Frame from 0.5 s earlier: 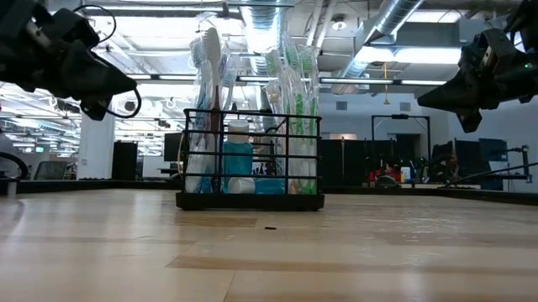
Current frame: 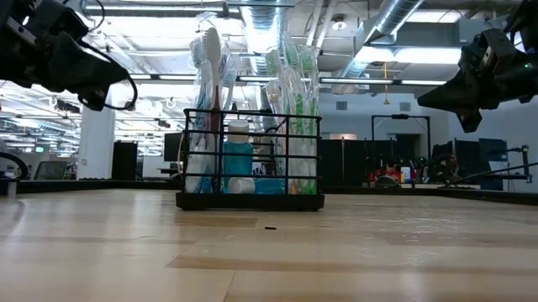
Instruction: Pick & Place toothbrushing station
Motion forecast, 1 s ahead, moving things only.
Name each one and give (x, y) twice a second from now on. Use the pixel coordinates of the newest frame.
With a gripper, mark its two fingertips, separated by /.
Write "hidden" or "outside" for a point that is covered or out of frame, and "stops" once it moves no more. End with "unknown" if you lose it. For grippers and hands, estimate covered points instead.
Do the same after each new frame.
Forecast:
robot's left gripper: (128, 76)/(128, 76) (127, 53)/(127, 53) (133, 59)/(133, 59)

